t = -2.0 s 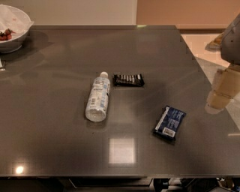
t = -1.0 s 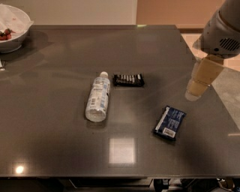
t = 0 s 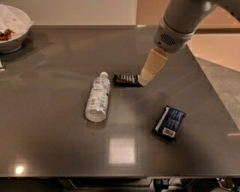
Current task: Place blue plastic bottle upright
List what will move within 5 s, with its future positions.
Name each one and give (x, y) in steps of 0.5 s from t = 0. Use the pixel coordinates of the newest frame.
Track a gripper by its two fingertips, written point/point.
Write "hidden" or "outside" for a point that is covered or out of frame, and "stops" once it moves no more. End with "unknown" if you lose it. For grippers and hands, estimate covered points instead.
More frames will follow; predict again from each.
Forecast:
clear plastic bottle with blue and white label: (99, 98) (99, 98) (99, 98) (99, 98) (99, 98) (99, 98) (99, 98) (99, 98) (99, 98) (102, 97) (101, 93)
robot gripper: (142, 83)/(163, 44) (117, 85)/(145, 47) (116, 85)/(144, 48) (100, 84)/(139, 52) (85, 86)/(130, 57) (74, 89)/(124, 63) (72, 96)/(123, 72) (75, 96)/(125, 79) (80, 95)/(124, 85) (91, 95)/(115, 90) (89, 91)/(110, 86)

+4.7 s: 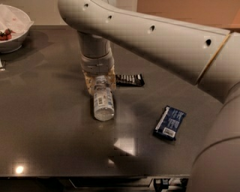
clear plastic bottle with blue and white label: (103, 96) (100, 92) (96, 85) (91, 78) (87, 73) (83, 68) (84, 68) (88, 70) (92, 74) (95, 76) (97, 75)
robot gripper: (92, 95)/(114, 90) (87, 90)/(108, 84) (82, 83)/(100, 77) (78, 77)/(93, 70) (74, 74)/(88, 65) (71, 70)/(83, 60) (73, 71)/(84, 59) (79, 76)/(90, 61) (86, 82)/(95, 65) (90, 84)/(98, 67) (92, 84)/(101, 68)

